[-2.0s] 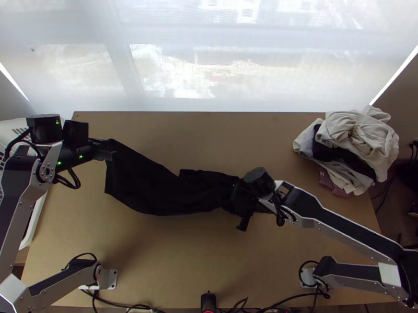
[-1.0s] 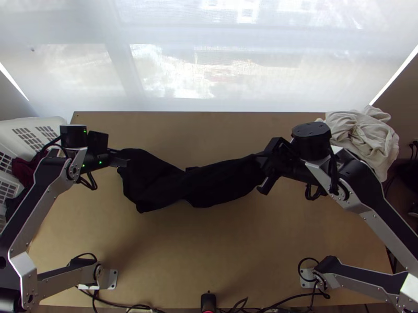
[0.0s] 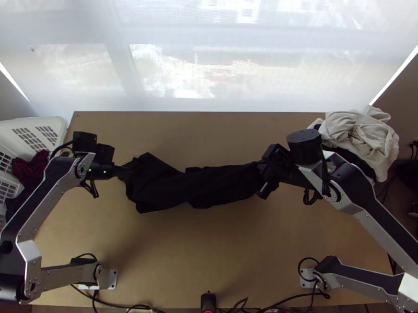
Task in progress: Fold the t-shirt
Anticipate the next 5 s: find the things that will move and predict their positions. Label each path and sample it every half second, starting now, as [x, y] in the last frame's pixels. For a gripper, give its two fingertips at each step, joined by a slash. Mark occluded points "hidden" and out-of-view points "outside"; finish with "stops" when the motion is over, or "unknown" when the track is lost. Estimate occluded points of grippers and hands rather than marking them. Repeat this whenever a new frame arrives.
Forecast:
black t-shirt: [190, 185] [189, 185] [189, 186] [193, 183] [197, 180] [201, 167] [191, 140] [192, 151] [198, 173] [203, 195] [204, 201]
robot's left gripper: [118, 171]/[135, 175] [127, 202]/[143, 205] [133, 209]/[147, 213] [141, 209]/[141, 209] [128, 186]/[128, 186] [101, 153]/[101, 153] [54, 101]/[54, 101] outside outside [52, 159]/[52, 159] [112, 165]/[112, 165]
robot's right gripper: [252, 165]/[253, 165] [250, 167]/[251, 167] [251, 167]/[251, 166] [252, 165]/[252, 165] [259, 153]/[260, 152] [280, 130]/[281, 130] [323, 94]/[324, 93] [365, 81]/[367, 80] [383, 134]/[385, 133] [349, 147]/[350, 146] [282, 154]/[283, 153]

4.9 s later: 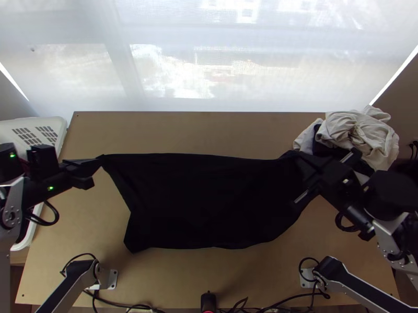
black t-shirt: [204, 201] [206, 202] [208, 202] [208, 202] [209, 201] [209, 201] [209, 200] [204, 191] [198, 176] [193, 145] [202, 152]
robot's left gripper: [104, 161]/[104, 161] [127, 167]/[127, 167] [140, 157]/[140, 157] [140, 154]/[147, 155] [143, 168]/[152, 167] [142, 178]/[152, 179] [146, 178]/[147, 178] [138, 161]/[138, 161] [107, 127]/[107, 127] [58, 91]/[58, 91] [20, 111]/[20, 111]
robot's right gripper: [291, 151]/[292, 150] [264, 156]/[265, 156] [261, 155]/[262, 154] [259, 150]/[259, 150] [257, 148]/[258, 148] [257, 147]/[258, 147] [259, 146]/[260, 145] [265, 139]/[266, 139] [282, 123]/[283, 123] [314, 104]/[314, 103] [351, 98]/[353, 97]

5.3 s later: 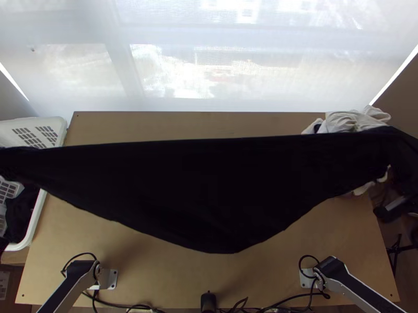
black t-shirt: [208, 181] [213, 216] [197, 202] [202, 195] [201, 183] [201, 172] [202, 167] [201, 165] [201, 168] [202, 174] [202, 177]
robot's left gripper: [2, 153]/[2, 153] [53, 168]/[53, 168] [106, 138]/[106, 138] [127, 127]/[127, 127] [128, 124]/[128, 124] [129, 121]/[129, 121] [133, 117]/[133, 117] [131, 114]/[131, 114] [126, 120]/[126, 120] [129, 133]/[129, 133] [127, 145]/[127, 145]
robot's right gripper: [386, 125]/[387, 124] [345, 163]/[346, 162] [283, 155]/[284, 154] [268, 133]/[269, 133] [258, 116]/[259, 115] [254, 109]/[254, 109] [253, 107]/[254, 107] [253, 103]/[254, 103] [254, 110]/[254, 110] [258, 124]/[258, 124] [261, 133]/[261, 133]

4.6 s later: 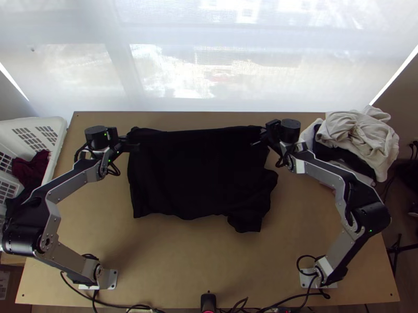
robot's left gripper: [129, 136]/[129, 136] [127, 146]/[127, 146] [131, 154]/[131, 154] [133, 158]/[140, 159] [123, 171]/[135, 172] [127, 201]/[139, 202] [137, 209]/[138, 209] [138, 208]/[138, 208] [137, 207]/[137, 207] [136, 203]/[136, 203] [126, 202]/[126, 202]
robot's right gripper: [259, 126]/[259, 126] [260, 136]/[261, 136] [255, 150]/[255, 149] [252, 152]/[259, 149] [255, 150]/[276, 142] [265, 160]/[287, 152] [260, 176]/[282, 164] [253, 229]/[266, 208] [250, 244]/[258, 222] [250, 227]/[251, 225] [258, 221]/[258, 221]

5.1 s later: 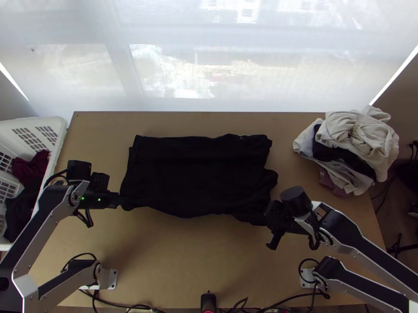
black t-shirt: [201, 177] [199, 174] [199, 181] [198, 181] [198, 178] [197, 172] [197, 166] [197, 162] [198, 160] [198, 158] [199, 156]
robot's left gripper: [124, 202]/[124, 202] [109, 200]/[109, 200] [110, 199]/[110, 199] [113, 193]/[113, 193] [111, 188]/[111, 188] [110, 163]/[110, 163] [117, 141]/[117, 141] [120, 129]/[120, 129] [124, 126]/[124, 126] [129, 131]/[129, 131] [129, 137]/[139, 139]
robot's right gripper: [260, 220]/[260, 220] [275, 220]/[275, 220] [273, 232]/[273, 232] [267, 227]/[267, 227] [267, 209]/[267, 209] [266, 181]/[266, 181] [266, 154]/[266, 154] [265, 135]/[265, 135] [263, 128]/[263, 128] [262, 130]/[262, 130] [256, 138]/[269, 130]

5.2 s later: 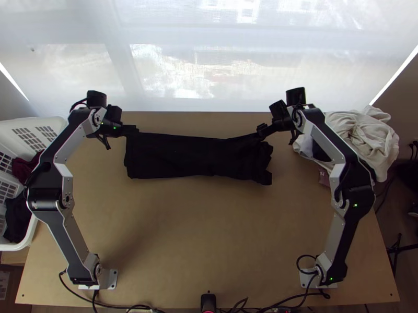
robot's left gripper: [128, 134]/[140, 135] [145, 141]/[156, 143] [149, 155]/[160, 156] [140, 158]/[151, 159] [124, 151]/[136, 153] [119, 151]/[131, 152] [124, 155]/[136, 156] [131, 158]/[138, 158] [136, 152]/[137, 152] [136, 142]/[136, 142] [142, 134]/[142, 134]
robot's right gripper: [255, 130]/[271, 121] [226, 147]/[241, 134] [236, 159]/[251, 149] [244, 157]/[260, 148] [245, 155]/[261, 146] [243, 153]/[259, 143] [242, 152]/[257, 142] [240, 152]/[255, 141] [236, 149]/[252, 138] [221, 152]/[236, 139] [209, 162]/[222, 149]

